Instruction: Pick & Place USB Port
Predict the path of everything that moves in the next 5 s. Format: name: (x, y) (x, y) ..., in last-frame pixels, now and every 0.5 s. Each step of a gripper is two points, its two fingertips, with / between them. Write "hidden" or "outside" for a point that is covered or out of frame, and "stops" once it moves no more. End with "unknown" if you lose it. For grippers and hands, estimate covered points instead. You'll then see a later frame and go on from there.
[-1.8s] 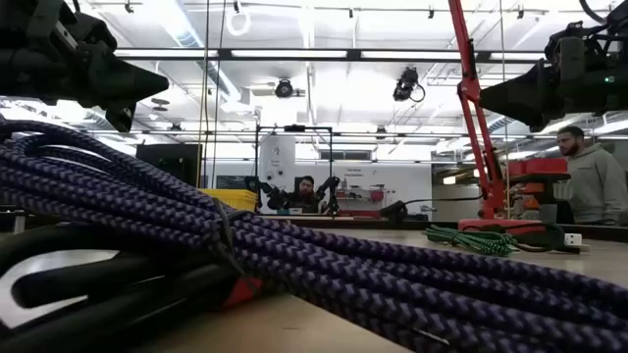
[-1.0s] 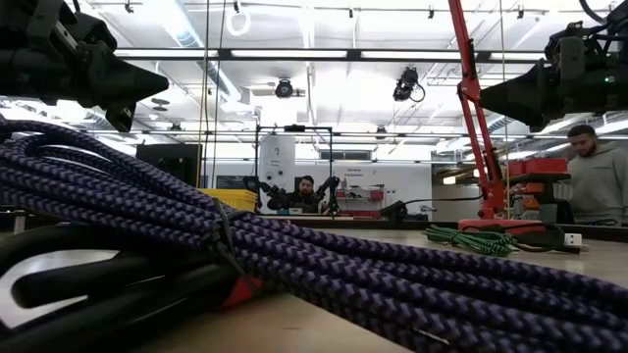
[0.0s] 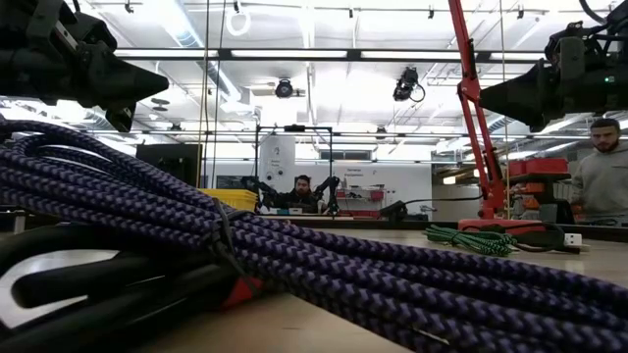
robot's left gripper: (168, 87)/(166, 84) (169, 86)/(168, 83) (175, 77)/(174, 74) (175, 77)/(174, 74) (175, 82)/(174, 79) (174, 96)/(174, 94) stops
robot's right gripper: (480, 94)/(479, 103) (479, 96)/(479, 103) (482, 71)/(480, 83) (497, 22)/(488, 39) (456, 110)/(451, 122) (497, 192)/(494, 203) (521, 223)/(518, 232) (525, 240)/(521, 248) (511, 235)/(507, 242) (494, 213)/(489, 226) (518, 222)/(514, 235)

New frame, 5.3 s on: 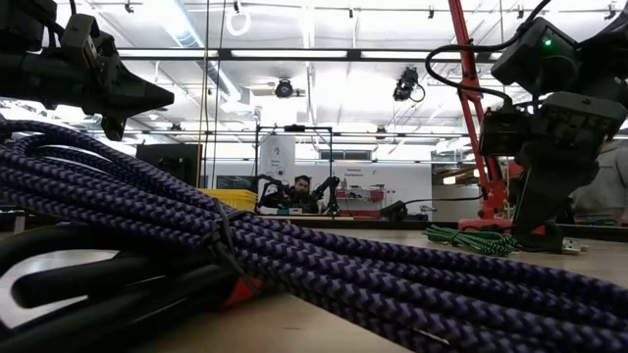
black USB cable: (535, 241) (536, 242) (442, 176) (345, 95) (279, 39) (272, 30) (271, 24) (273, 26) (262, 43) (223, 71) (175, 109)
robot's left gripper: (173, 102)/(173, 100) (173, 102)/(173, 100) (173, 102)/(173, 100) (174, 65)/(173, 62) (186, 45)/(185, 42) (214, 38)/(209, 20) (273, 25)/(270, 3) (280, 36)/(280, 30) (278, 43)/(279, 41) (221, 85)/(222, 85) (173, 119)/(175, 119)
robot's right gripper: (520, 226)/(515, 237) (514, 237)/(513, 237) (440, 186)/(440, 186) (338, 45)/(338, 45) (279, 28)/(279, 28) (275, 23)/(275, 23) (273, 13)/(273, 13) (273, 15)/(273, 15) (274, 12)/(274, 15) (293, 24)/(291, 35) (292, 6)/(290, 19)

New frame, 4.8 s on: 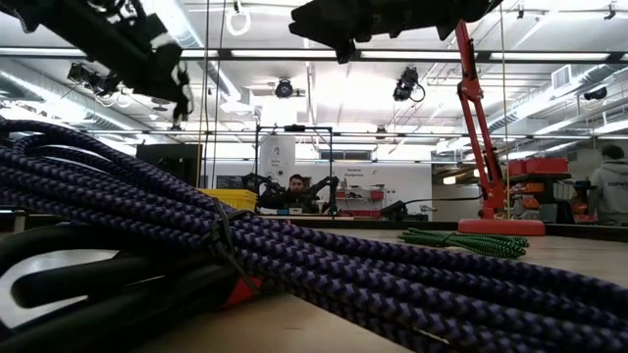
black USB cable: (182, 90) (165, 138) hidden hidden hidden hidden hidden hidden hidden hidden hidden
green braided USB cable: (465, 242) (465, 242) (465, 242) (465, 242) (465, 242) (465, 242) (464, 242) (462, 242) (461, 241) (462, 243) (437, 201)
robot's left gripper: (183, 103)/(185, 103) (166, 138)/(168, 138) (168, 171)/(170, 171) (167, 186)/(170, 186) (164, 182)/(180, 181) (207, 165)/(217, 154) (221, 137)/(220, 116) (215, 125)/(211, 106) (216, 120)/(211, 102) stops
robot's right gripper: (293, 14)/(291, 26) outside/(288, 6) outside/(288, 0) outside (299, 1)/(294, 15) (301, 44)/(300, 53) (342, 136)/(343, 142) (426, 186)/(427, 192) (476, 233)/(478, 237) (475, 245)/(478, 250) (477, 252)/(478, 252)

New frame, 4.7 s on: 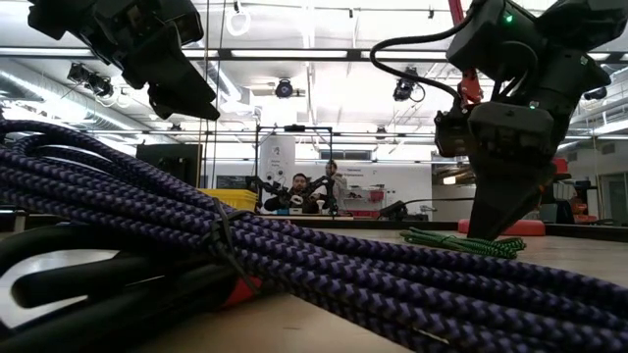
green braided USB cable: (463, 243) (419, 173) (375, 103) (329, 19) (309, 6) (302, 7) (299, 10) (275, 49) (238, 108) (220, 155) hidden
robot's left gripper: (218, 117)/(214, 99) (219, 117)/(215, 99) (230, 104)/(228, 85) (268, 8)/outside outside outside outside (282, 27)/(283, 25) (241, 98)/(242, 98) (221, 139)/(222, 139) (224, 166)/(225, 166)
robot's right gripper: (473, 246)/(476, 252) (468, 245)/(468, 245) (409, 138)/(409, 138) (330, 7)/(330, 7) (303, 6)/(303, 6) (303, 7)/(303, 7) (303, 9)/(303, 9) (309, 36)/(311, 40) (310, 36)/(312, 43) (307, 30)/(309, 38) (295, 47)/(297, 53)

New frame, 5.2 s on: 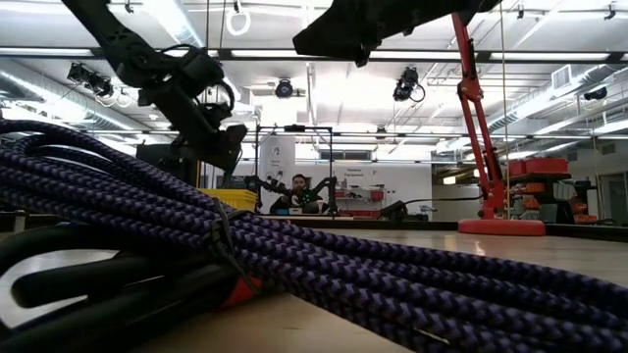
robot's left gripper: (230, 170)/(231, 170) (231, 180)/(232, 180) (230, 181)/(238, 180) (250, 176)/(258, 172) (209, 185)/(205, 176) (124, 191)/(106, 184) (140, 191)/(117, 190) (138, 193)/(113, 192) (130, 228)/(102, 233) (117, 242)/(112, 244) (147, 205)/(145, 206)
robot's right gripper: (294, 42)/(296, 49) (296, 48)/(298, 53) (297, 50)/(299, 55) (313, 81)/(314, 86) (331, 124)/(332, 128) (322, 111)/(324, 116) (320, 105)/(321, 111) stops

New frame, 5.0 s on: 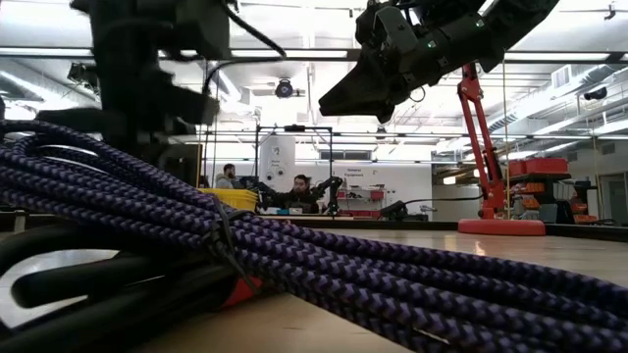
dark purple USB cable: hidden hidden (217, 50) (221, 91) (225, 131) (226, 159) (224, 165) hidden hidden hidden hidden
robot's left gripper: (147, 205)/(145, 206) (207, 71)/(207, 71) (223, 48)/(224, 48) (239, 104)/(241, 104) (234, 148)/(236, 148) (228, 160)/(229, 160) (226, 165)/(229, 165) (223, 169)/(227, 168) (225, 168)/(233, 166) (261, 160)/(266, 152) (249, 174)/(258, 164)

